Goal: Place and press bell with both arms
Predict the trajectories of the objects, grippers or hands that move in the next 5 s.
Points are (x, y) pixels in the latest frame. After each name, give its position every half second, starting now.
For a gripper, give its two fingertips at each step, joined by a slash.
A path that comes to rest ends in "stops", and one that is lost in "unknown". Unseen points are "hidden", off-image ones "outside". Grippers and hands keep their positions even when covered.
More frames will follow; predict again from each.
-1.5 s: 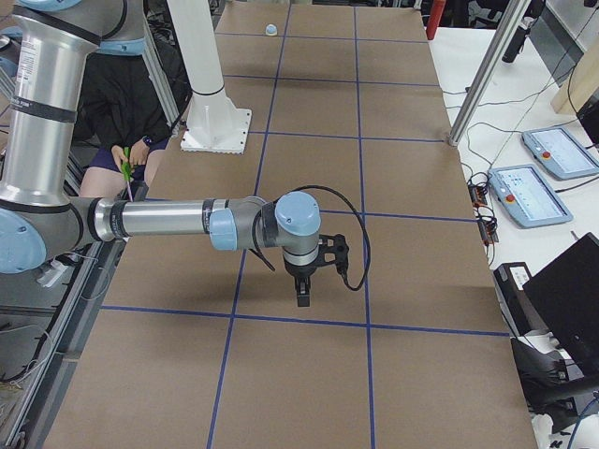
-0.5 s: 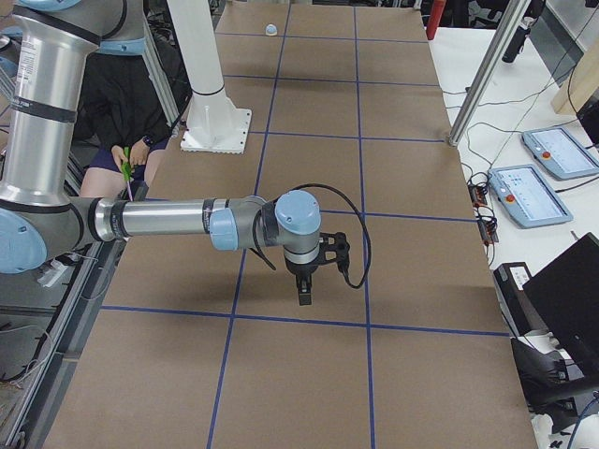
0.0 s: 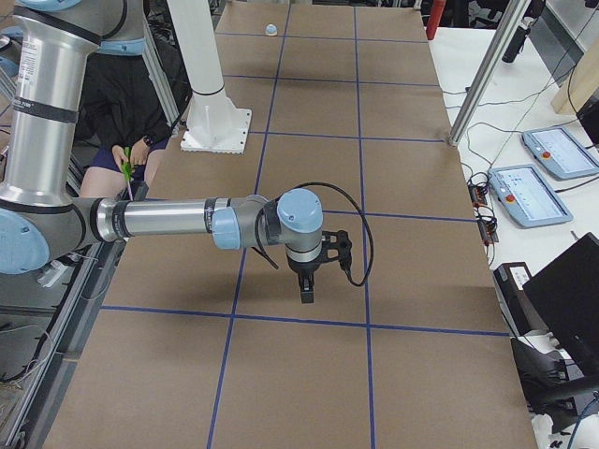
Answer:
robot's left gripper: (315, 3)/(311, 11) (317, 12)/(311, 19) (305, 31)/(299, 38) (282, 37)/(276, 44) (265, 41)/(260, 47) (257, 39)/(252, 45) stops

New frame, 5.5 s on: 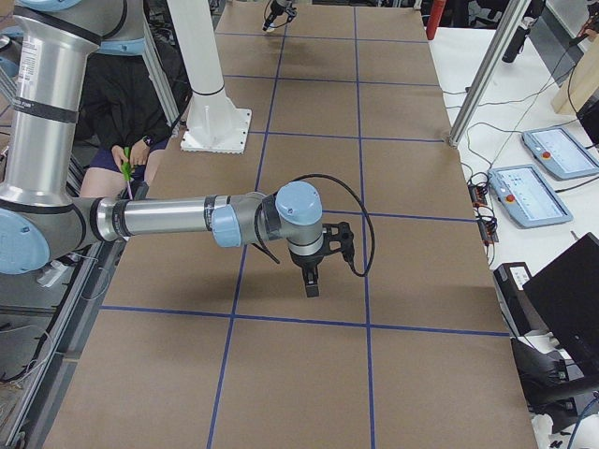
small blue and white bell: (269, 27) (283, 36) (298, 46) (319, 66) (336, 87) (342, 111) (345, 126) hidden hidden hidden hidden
robot's left gripper: (256, 40)/(252, 44) (261, 43)/(257, 48) (284, 55)/(280, 61) (307, 68)/(305, 75) (326, 96)/(326, 105) (333, 123)/(334, 133) (331, 134)/(332, 143) (330, 136)/(331, 146) (338, 127)/(339, 139) (351, 96)/(351, 107) (358, 52)/(355, 61)
robot's right gripper: (310, 260)/(314, 291) (310, 259)/(314, 291) (315, 255)/(320, 286) (326, 241)/(333, 271) (335, 230)/(341, 260) (336, 228)/(343, 258) (336, 228)/(343, 257) (337, 227)/(343, 257) (340, 222)/(348, 251) (352, 201)/(362, 227) (361, 168)/(370, 192)

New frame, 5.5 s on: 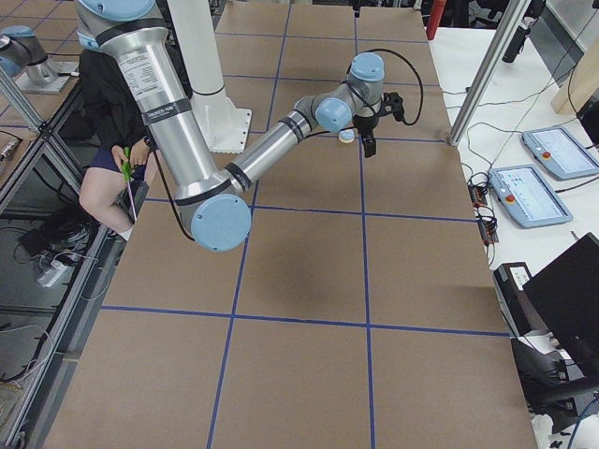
robot's left gripper: (350, 23)/(344, 32) (328, 6)/(324, 16) outside/(309, 2) outside/(305, 1) outside/(303, 2) outside/(304, 2) outside/(304, 2) outside/(304, 2) outside/(304, 2) outside/(305, 2) outside/(310, 3)
robot's right gripper: (361, 136)/(368, 158) (353, 111)/(359, 129) (352, 97)/(356, 112) (352, 112)/(354, 120) (348, 126)/(348, 126) (346, 127)/(346, 127) (345, 129)/(345, 129) (344, 131)/(344, 131) (345, 127)/(345, 127) (359, 118)/(359, 121) (378, 124)/(380, 140)

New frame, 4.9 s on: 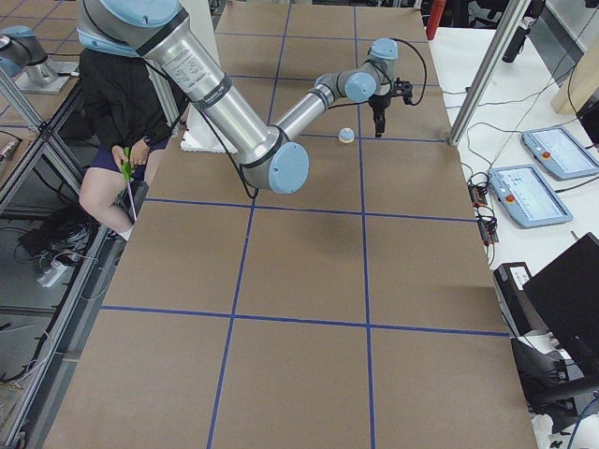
robot's right gripper: (376, 122)/(378, 137) (394, 155)/(400, 177) (380, 216)/(390, 243) (344, 265)/(353, 297) (337, 268)/(342, 301) (335, 258)/(339, 291) stops

